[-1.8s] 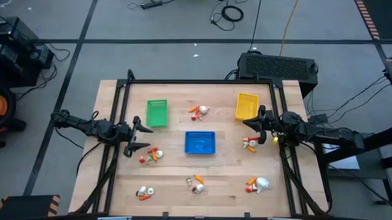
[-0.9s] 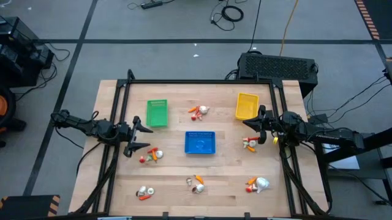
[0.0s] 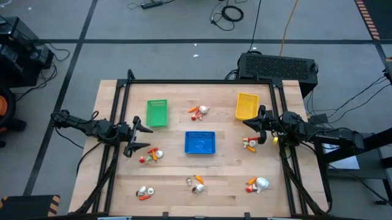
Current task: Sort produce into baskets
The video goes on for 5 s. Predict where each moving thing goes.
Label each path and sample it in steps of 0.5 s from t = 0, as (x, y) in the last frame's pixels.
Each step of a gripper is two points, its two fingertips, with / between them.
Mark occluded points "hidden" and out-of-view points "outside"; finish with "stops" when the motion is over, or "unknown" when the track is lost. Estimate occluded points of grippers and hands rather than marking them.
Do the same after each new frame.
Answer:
robot's left gripper: (154, 133)/(151, 145) (154, 133)/(151, 145) (154, 133)/(151, 145) (154, 133)/(150, 145) (153, 131)/(149, 143) (155, 126)/(153, 137) (166, 141)/(166, 154) (159, 169)/(158, 182) (155, 184)/(154, 198) stops
robot's right gripper: (243, 122)/(243, 122) (243, 122)/(243, 122) (243, 122)/(243, 122) (243, 121)/(243, 121) (245, 115)/(245, 115) (244, 126)/(244, 126) (234, 141)/(234, 141) (204, 164)/(204, 164) (193, 176)/(193, 176) stops

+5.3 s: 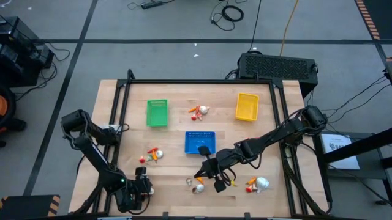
pale green toy mushroom: (151, 191) (159, 178) (166, 165) (179, 147) (193, 140) (198, 144) (195, 144) (192, 144) stops
robot's left gripper: (152, 187)/(151, 196) (154, 187)/(154, 191) (167, 173)/(167, 174) (180, 142)/(180, 143) (196, 141)/(196, 142) (199, 142)/(199, 143) (199, 138)/(199, 143) (191, 136)/(191, 141) (166, 149)/(167, 155) (153, 153)/(154, 158) (146, 156)/(148, 161)
robot's right gripper: (194, 177)/(194, 177) (194, 177)/(194, 177) (194, 170)/(194, 170) (205, 163)/(205, 163) (217, 157)/(217, 157) (219, 145)/(219, 145) (218, 144)/(218, 144) stops

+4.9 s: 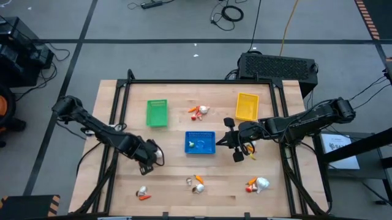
green toy mushroom: hidden hidden hidden hidden hidden hidden (192, 135) (200, 142) (204, 148) (209, 146) (209, 145)
robot's left gripper: (147, 156)/(149, 161) (147, 157)/(149, 162) (147, 157)/(149, 162) (148, 157)/(149, 162) (148, 159)/(148, 161) (172, 146)/(172, 148) (193, 136)/(193, 138) (201, 141)/(201, 143) (201, 139)/(201, 144) (196, 115)/(197, 119) (194, 109)/(196, 117)

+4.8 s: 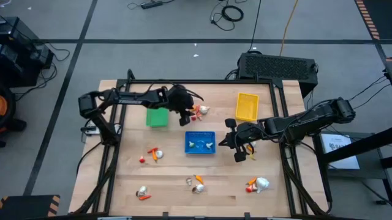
red toy mushroom: (194, 117) (194, 117) (194, 117) (194, 117) (194, 117) (195, 126) (197, 136) (199, 143) (205, 148) stops
robot's left gripper: (194, 109)/(195, 115) (194, 111)/(196, 120) (193, 114)/(194, 122) (195, 115)/(196, 123) (194, 116)/(195, 119) (193, 113)/(193, 116) (197, 142)/(197, 145) (199, 140)/(199, 144) (199, 139)/(198, 145) (208, 137)/(208, 144) (238, 142)/(238, 149)
robot's right gripper: (219, 144)/(219, 144) (219, 145)/(219, 145) (220, 145)/(220, 145) (220, 145)/(220, 145) (220, 145)/(220, 145) (219, 145)/(219, 145) (219, 145)/(219, 145) (217, 145)/(217, 145) (217, 145)/(217, 145) (223, 144)/(223, 144) (243, 136)/(243, 136)

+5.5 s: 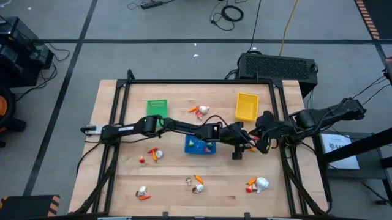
red toy mushroom: hidden hidden (248, 135) (250, 128) (251, 125) (251, 125) (251, 125) (251, 125) (251, 125) hidden hidden
robot's left gripper: (251, 140)/(250, 149) (248, 139)/(247, 148) (247, 140)/(246, 149) (247, 140)/(247, 149) (247, 140)/(247, 147) (247, 141)/(247, 145) (245, 142)/(245, 143) (245, 140)/(245, 141) (228, 140)/(228, 141) (204, 139)/(204, 140) (200, 136)/(200, 137)
robot's right gripper: (249, 132)/(249, 132) (254, 120)/(254, 120) (253, 119)/(253, 119) (254, 118)/(254, 118) (254, 118)/(254, 118) (254, 118)/(254, 118) (254, 118)/(254, 118) (253, 118)/(253, 118) (252, 119)/(252, 119) (249, 122)/(249, 122) (242, 128)/(242, 128)

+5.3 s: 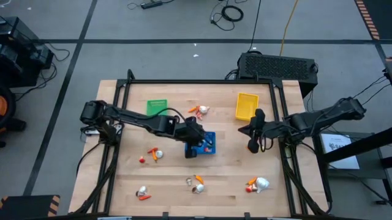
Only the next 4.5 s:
robot's left gripper: (203, 140)/(203, 141) (204, 140)/(204, 144) (204, 140)/(204, 147) (200, 170)/(197, 177) (190, 177)/(188, 184) (191, 177)/(189, 184) (192, 178)/(190, 185) (190, 177)/(188, 184) stops
robot's right gripper: (237, 130)/(237, 130) (232, 133)/(232, 133) (227, 138)/(227, 138) (226, 138)/(226, 138) (218, 135)/(218, 135) stops

